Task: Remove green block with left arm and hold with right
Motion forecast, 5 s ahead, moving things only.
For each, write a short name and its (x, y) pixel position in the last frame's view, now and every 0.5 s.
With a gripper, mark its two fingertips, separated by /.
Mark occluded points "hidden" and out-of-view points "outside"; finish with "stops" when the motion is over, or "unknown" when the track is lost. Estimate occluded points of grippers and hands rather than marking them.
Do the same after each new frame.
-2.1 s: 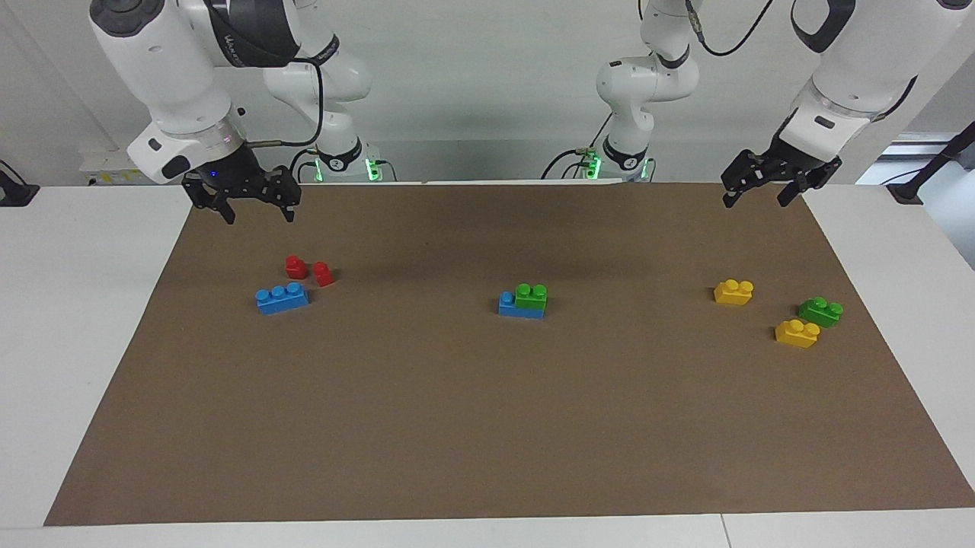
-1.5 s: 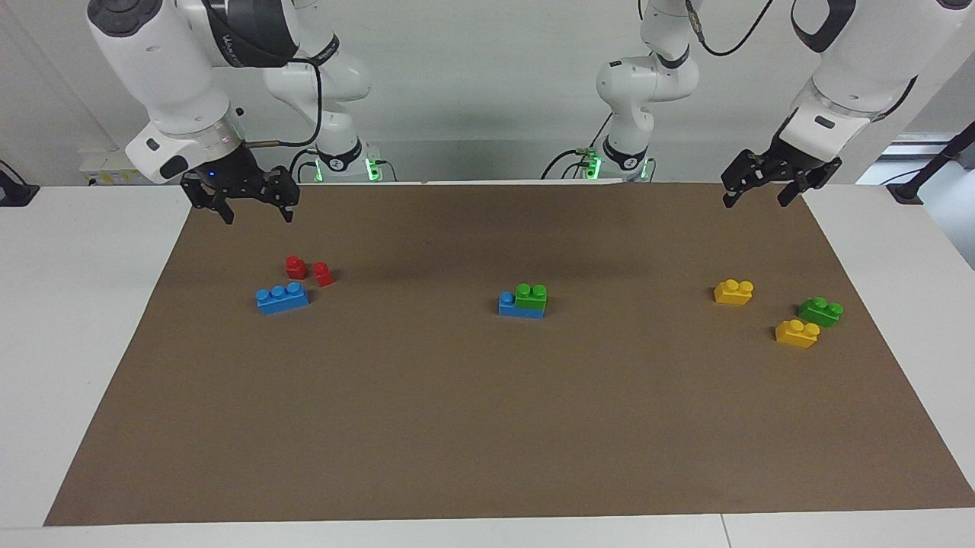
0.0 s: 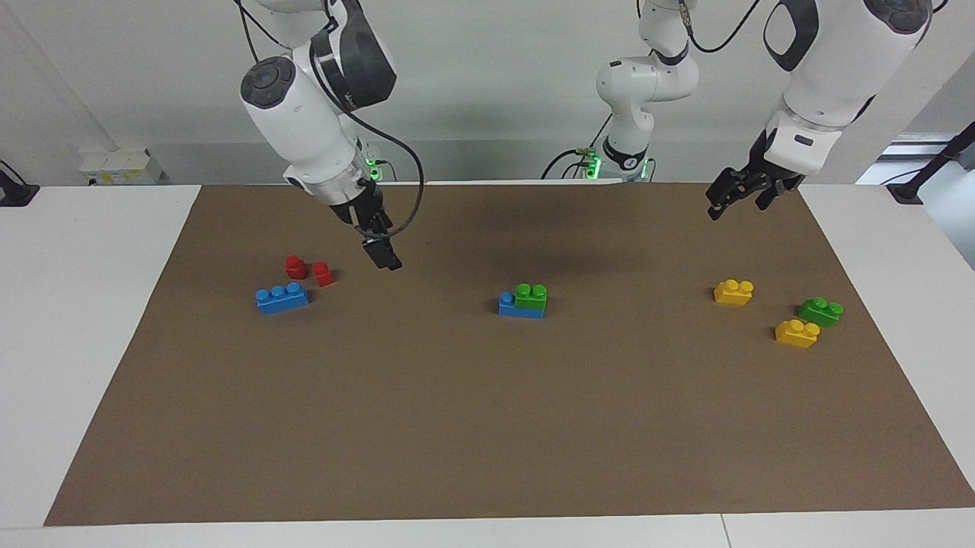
green block: (530, 297) (530, 297) (530, 297) (530, 297) (530, 297) (530, 297) (530, 297) (530, 296) (530, 295) (532, 292) (566, 287)
robot's left gripper: (717, 216)/(761, 206) (667, 228)/(697, 205) (622, 241)/(632, 211) (578, 257)/(576, 224) (561, 280)/(551, 247) (556, 297)/(542, 265) (552, 309)/(538, 277) (545, 311)/(534, 279) (541, 309)/(533, 284) (538, 306)/(534, 294) (573, 300)/(567, 287)
robot's right gripper: (387, 229)/(396, 266) (441, 250)/(444, 287) (471, 261)/(472, 296) (487, 273)/(489, 307) (498, 281)/(499, 315) (502, 292)/(502, 324) (507, 296)/(507, 321) (508, 304)/(508, 316) stops

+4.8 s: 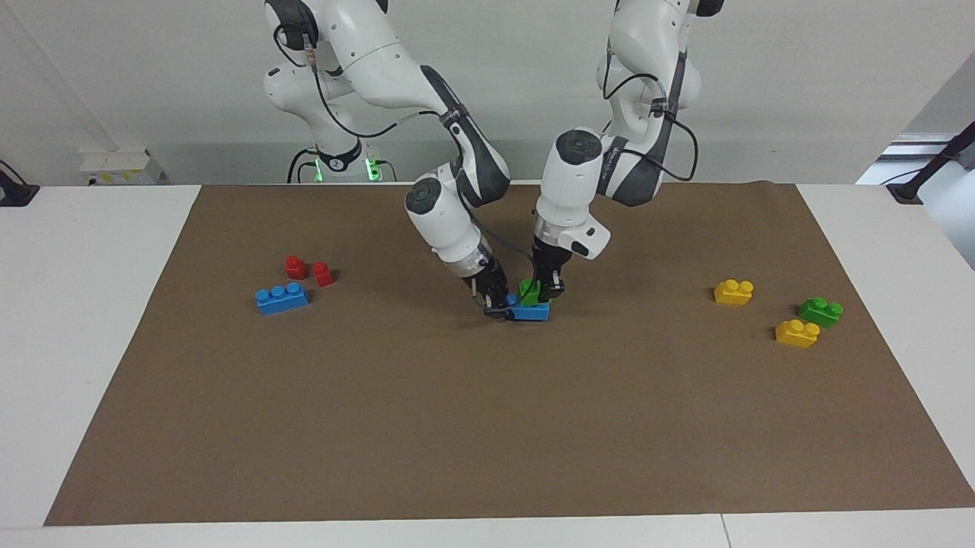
green block: (535, 291) (599, 282) (686, 287) (724, 290) (730, 312) (731, 331) (736, 341) stops
long blue block: (527, 307) (523, 310) (453, 313) (365, 320) (331, 328) stops
robot's left gripper: (544, 303)/(539, 291) (611, 291)/(604, 278) (700, 299)/(694, 285) (742, 299)/(738, 285) (741, 327)/(738, 313) (736, 345)/(735, 332) (748, 352)/(747, 339) (745, 355)/(746, 342) (748, 362)/(751, 331) (755, 343)/(766, 312) (743, 322)/(769, 295)
robot's right gripper: (511, 306)/(511, 318) (508, 309)/(508, 321) (440, 315)/(441, 329) (345, 320)/(346, 335) (316, 330)/(316, 344) (314, 334)/(315, 348) (317, 328)/(318, 353) (301, 310)/(304, 346) (278, 271)/(302, 296) (259, 237)/(307, 242) (253, 227)/(305, 226)

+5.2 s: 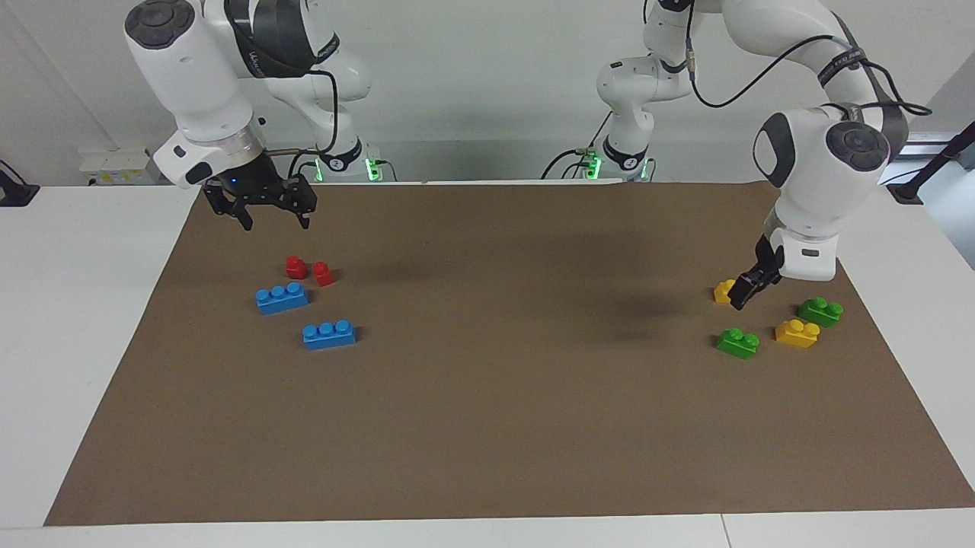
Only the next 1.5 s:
robot's left gripper: (740, 305)/(773, 281) (739, 242)/(784, 229) (731, 203)/(779, 195) (731, 201)/(779, 196)

